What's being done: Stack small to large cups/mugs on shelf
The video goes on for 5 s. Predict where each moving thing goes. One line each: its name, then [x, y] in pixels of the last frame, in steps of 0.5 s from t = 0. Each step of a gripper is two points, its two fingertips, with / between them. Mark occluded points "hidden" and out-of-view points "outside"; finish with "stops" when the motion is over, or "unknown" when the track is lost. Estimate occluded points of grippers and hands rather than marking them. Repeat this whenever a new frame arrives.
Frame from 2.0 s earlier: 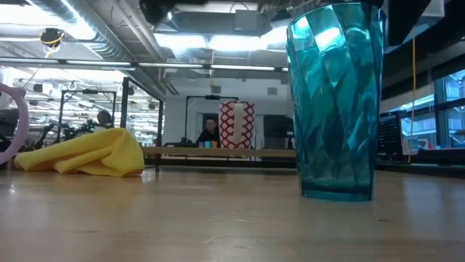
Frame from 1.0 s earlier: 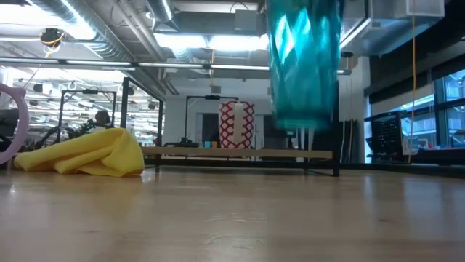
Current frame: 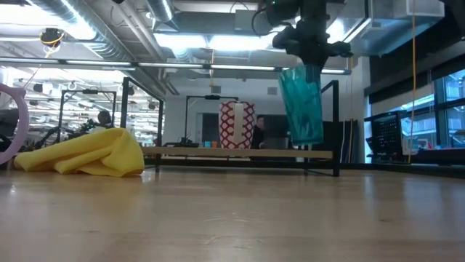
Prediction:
teal faceted tumbler: [302, 105] [288, 107] [284, 109] stops
pink plastic mug: [4, 124] [4, 124] [4, 124] [4, 124] [4, 124] [4, 124] [4, 124] [3, 123] [2, 123] [1, 122] [1, 96]
robot's left gripper: outside outside outside outside [173, 13]/[174, 9] [83, 61]/[83, 60] outside outside outside outside [13, 74]/[11, 74]
robot's right gripper: [312, 81]/[313, 81] [301, 84]/[302, 84] [300, 90]/[302, 90] [293, 83]/[296, 84] [286, 39]/[289, 40] outside outside outside outside outside outside

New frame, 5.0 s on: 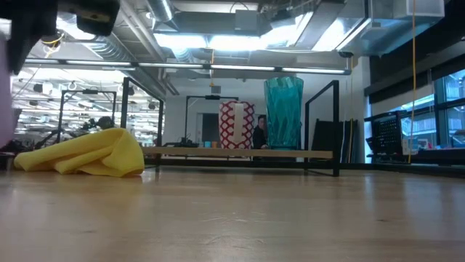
pink plastic mug: [1, 96] [1, 108] [16, 123] [22, 129] [22, 129] [17, 128] [38, 90] [93, 75] [157, 93] [193, 107] [187, 117]
robot's left gripper: [13, 74]/[11, 74] [10, 93]/outside [69, 35]/[50, 26] outside outside outside [41, 119]/[41, 119] [129, 49]/[129, 49] [183, 75]/[183, 75] [190, 104]/[190, 104] [183, 114]/[183, 114]

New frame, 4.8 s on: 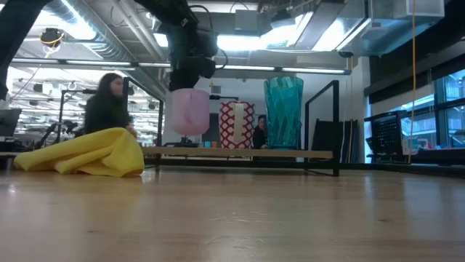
pink plastic mug: [190, 111] [182, 124] stops
robot's left gripper: [188, 107]/[188, 107] [180, 120]/[180, 120] [182, 113]/[182, 113] [181, 115]/[181, 114] [182, 113]/[183, 113] [180, 84]/[181, 83] outside outside outside [32, 2]/outside [48, 30]/[38, 23]

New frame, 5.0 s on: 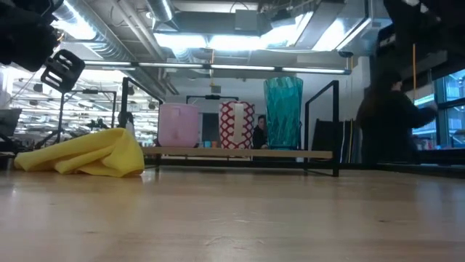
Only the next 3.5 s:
robot's right gripper: outside outside/[385, 12] stops

